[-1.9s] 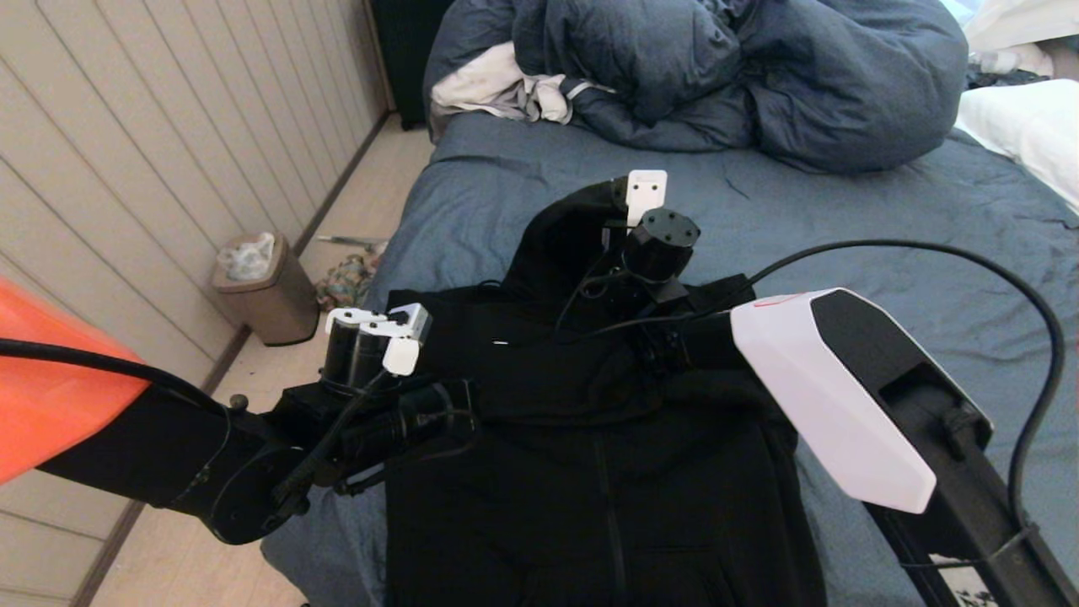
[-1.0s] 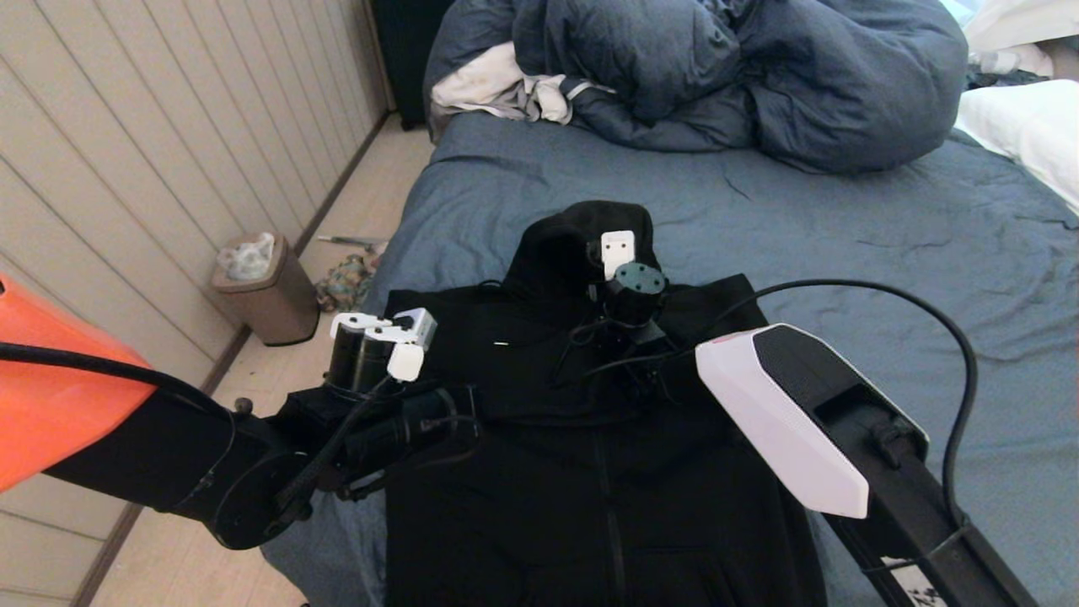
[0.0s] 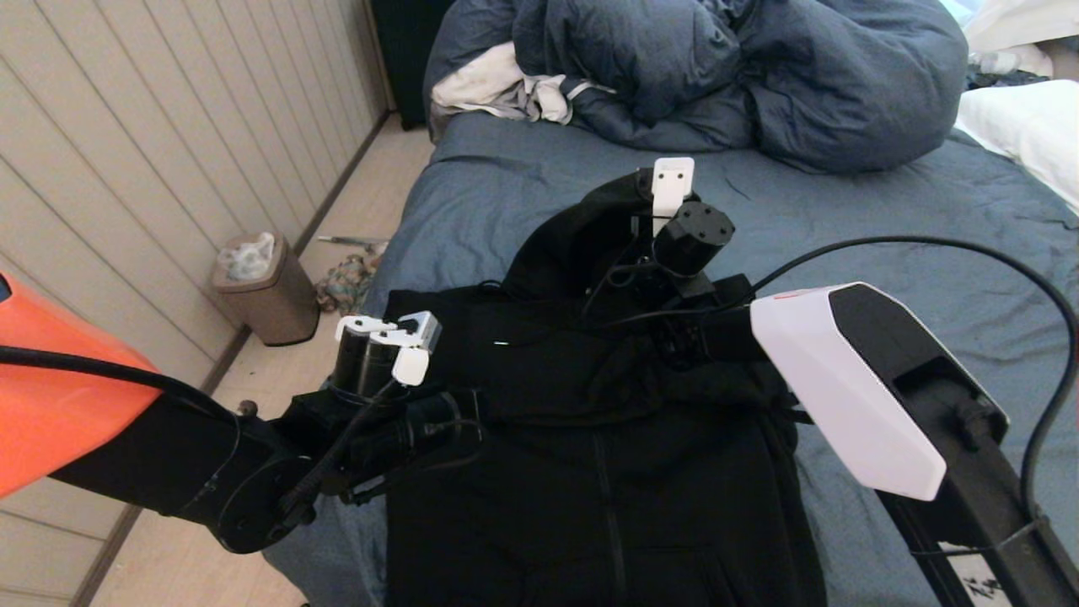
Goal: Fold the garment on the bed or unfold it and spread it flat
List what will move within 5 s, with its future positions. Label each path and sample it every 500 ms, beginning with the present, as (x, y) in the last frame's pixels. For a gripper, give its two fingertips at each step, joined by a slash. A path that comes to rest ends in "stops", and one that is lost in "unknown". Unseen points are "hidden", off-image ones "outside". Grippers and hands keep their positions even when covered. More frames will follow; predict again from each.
robot's left gripper: (486, 402)/(487, 402) (487, 405)/(489, 405) (488, 408)/(489, 408) (491, 413)/(492, 413) (495, 421)/(496, 421) (496, 424)/(497, 424) (496, 429)/(497, 429) stops
robot's right gripper: (681, 192)/(684, 192) (677, 196)/(679, 196) (655, 211)/(693, 209) (630, 259)/(688, 254) (635, 272)/(705, 265) (677, 274)/(729, 269) (733, 254)/(735, 254) (727, 245)/(730, 245) (709, 279)/(712, 279) (688, 234)/(690, 233) (670, 233)/(672, 233)

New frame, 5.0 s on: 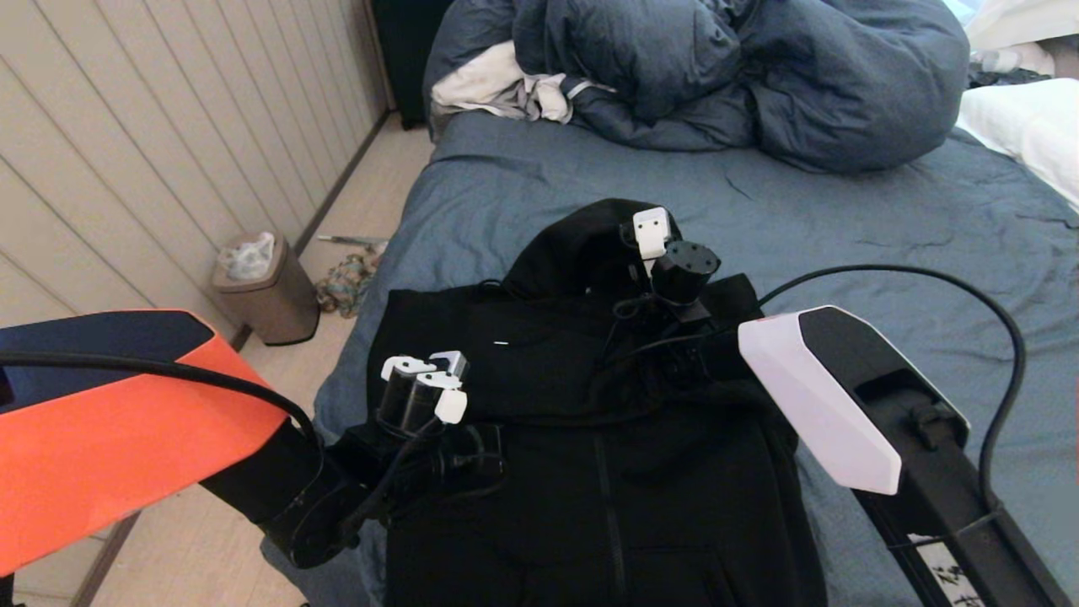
robot's left gripper: (502, 435)/(503, 435) (500, 432)/(501, 432) (499, 428)/(501, 428) (492, 402)/(493, 402) (450, 388)/(451, 388) (430, 366)/(432, 366) (427, 366)/(429, 366) (430, 373)/(432, 373) (430, 373)/(432, 373) (417, 388)/(418, 388) (395, 392)/(397, 392)
robot's right gripper: (670, 233)/(672, 233) (700, 183)/(702, 183) (810, 103)/(813, 103) (840, 137)/(843, 137) (779, 292)/(781, 293) (739, 275)/(741, 276) (719, 283)/(722, 283) (731, 260)/(733, 260) (725, 269)/(728, 269) stops

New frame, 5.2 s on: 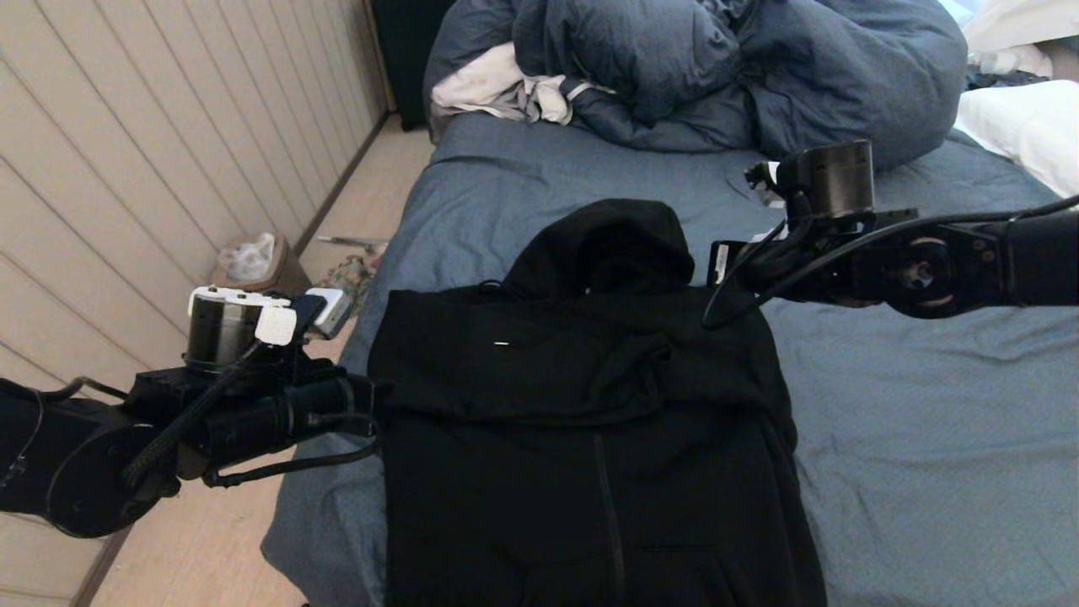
black zip hoodie: (587, 423) (586, 424) (582, 437) (578, 445) (580, 441) (586, 430) (588, 418) stops
robot's left gripper: (390, 387)/(391, 387) (391, 388)/(392, 389) (391, 392)/(393, 392) (395, 382)/(397, 382) (384, 382)/(385, 382) (384, 375)/(385, 375) stops
robot's right gripper: (725, 268)/(727, 269) (723, 272)/(726, 272) (722, 272)/(725, 272) (708, 289)/(711, 289) (671, 312)/(673, 312) (650, 316)/(652, 316) (639, 276)/(641, 276) (657, 227)/(659, 227) (679, 174)/(682, 174) (666, 202)/(669, 202) (704, 151)/(706, 151)

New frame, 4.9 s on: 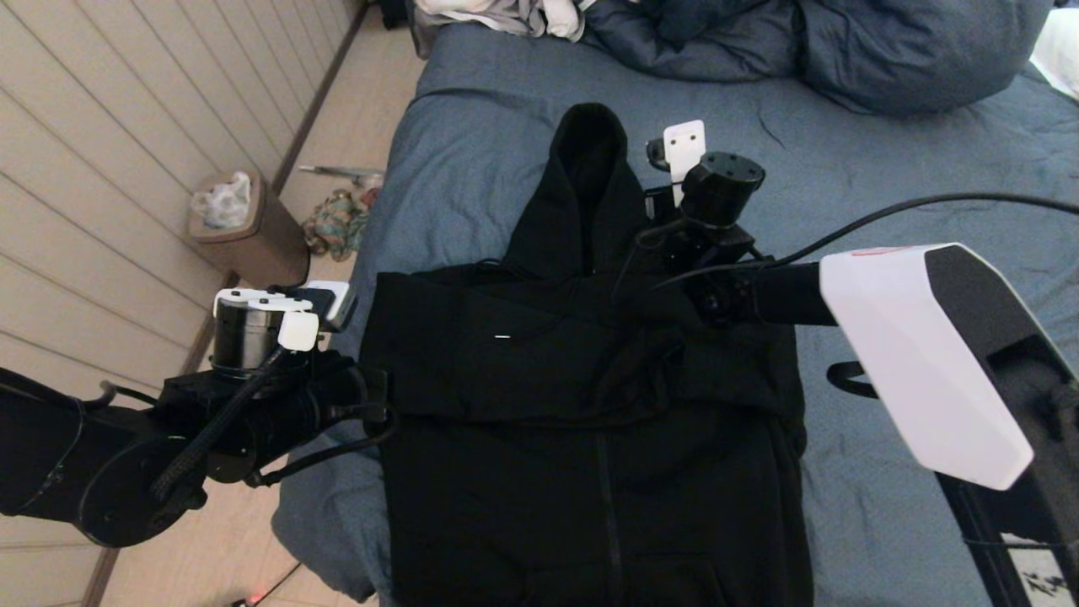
robot's left gripper: (385, 370)/(387, 370) (383, 365)/(385, 365) (381, 359)/(382, 359) (384, 361)/(386, 362) (386, 361)/(388, 362) (387, 356)/(388, 356) (392, 362)/(394, 362) (395, 365)/(396, 365) (398, 372)/(399, 372) (406, 384)/(408, 384) (410, 390)/(412, 390)
robot's right gripper: (687, 173)/(690, 173) (819, 67)/(823, 67) (806, 159)/(809, 160) (767, 218)/(770, 219) (748, 227)/(751, 227) (657, 273)/(660, 273) (556, 303)/(558, 303) (494, 351)/(505, 347) (502, 352)/(550, 336) (600, 334)/(666, 320) (615, 370)/(688, 354)

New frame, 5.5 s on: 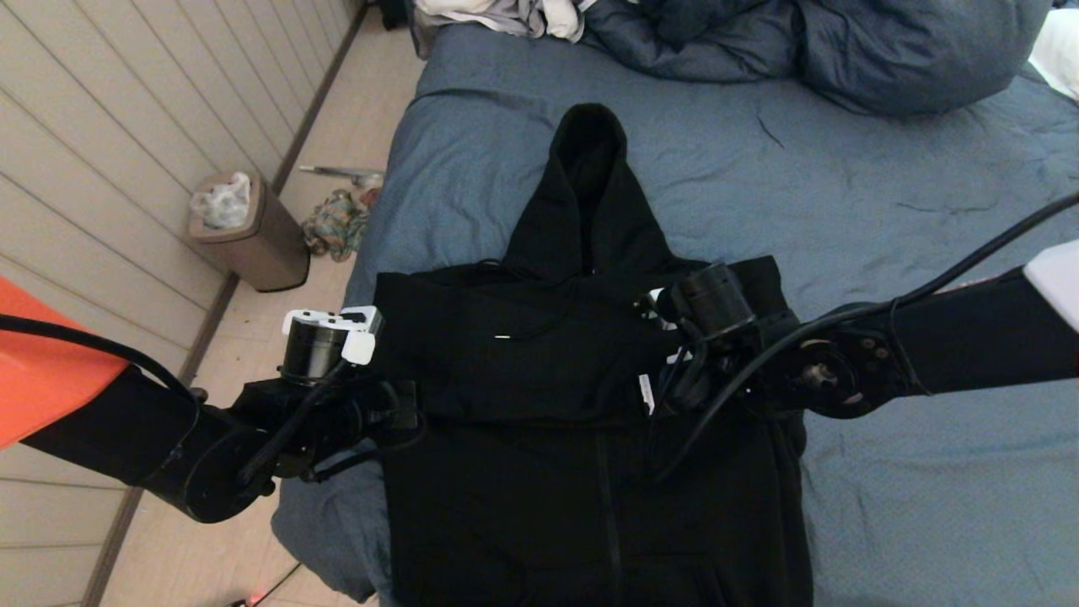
robot's left gripper: (410, 391)/(412, 391) (411, 392)/(412, 392) (411, 391)/(413, 391) (409, 380)/(411, 380) (440, 394)/(442, 394) (465, 411)/(513, 415) (471, 375)/(534, 373) (446, 313)/(514, 302) (462, 303)/(496, 296) (476, 297)/(479, 296) (465, 303)/(468, 302)
robot's right gripper: (624, 401)/(693, 384) (657, 403)/(661, 402) (635, 353)/(637, 353) (548, 263)/(550, 262) (466, 282)/(469, 281) (481, 271)/(484, 270) (486, 254)/(489, 254) (483, 255)/(486, 255) (483, 256)/(486, 256) (484, 252)/(496, 252) (466, 215)/(534, 220)

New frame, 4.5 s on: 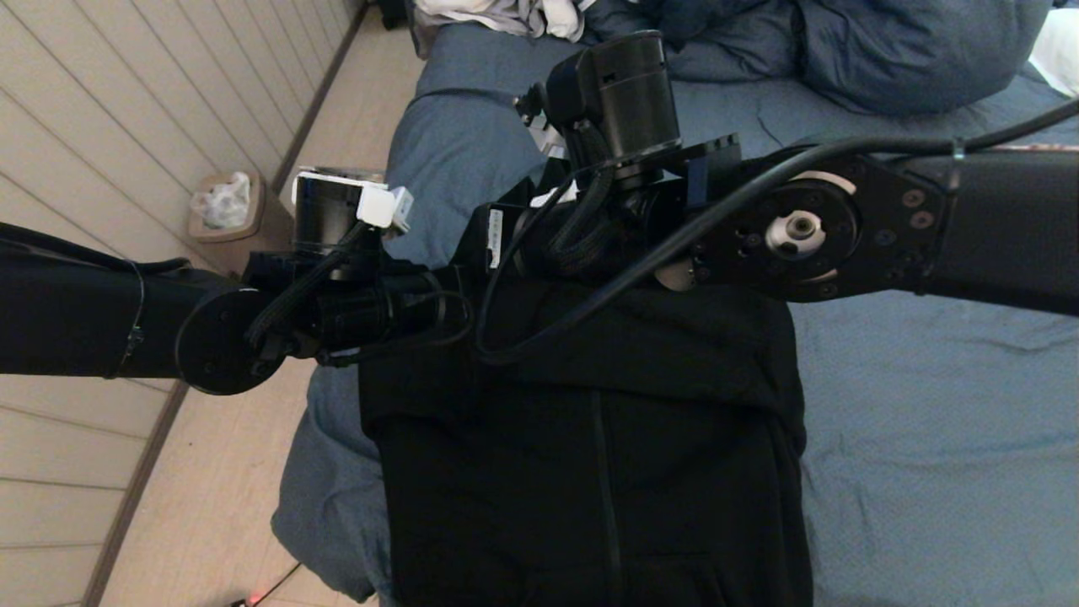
black zip hoodie: (583, 405) (581, 403) (563, 396) (542, 398) (543, 400) (549, 404) (560, 407) (570, 410) stops
robot's left gripper: (476, 297)/(479, 297) (462, 302)/(465, 301) (316, 246)/(319, 244) (151, 245)/(154, 243) (100, 245)/(103, 243) (77, 250)/(91, 239) (43, 252)/(91, 214) (110, 270)/(164, 227) (302, 311)/(304, 309) (324, 321)/(326, 321) (322, 319)/(323, 318)
robot's right gripper: (483, 252)/(498, 252) (468, 207)/(539, 214) (591, 166)/(675, 185) (653, 197)/(736, 219) (688, 217)/(707, 222) (689, 227)/(692, 227) (688, 229)/(691, 229) (685, 233)/(688, 234) (686, 268)/(688, 269) (604, 338)/(607, 338) (492, 387)/(534, 375)

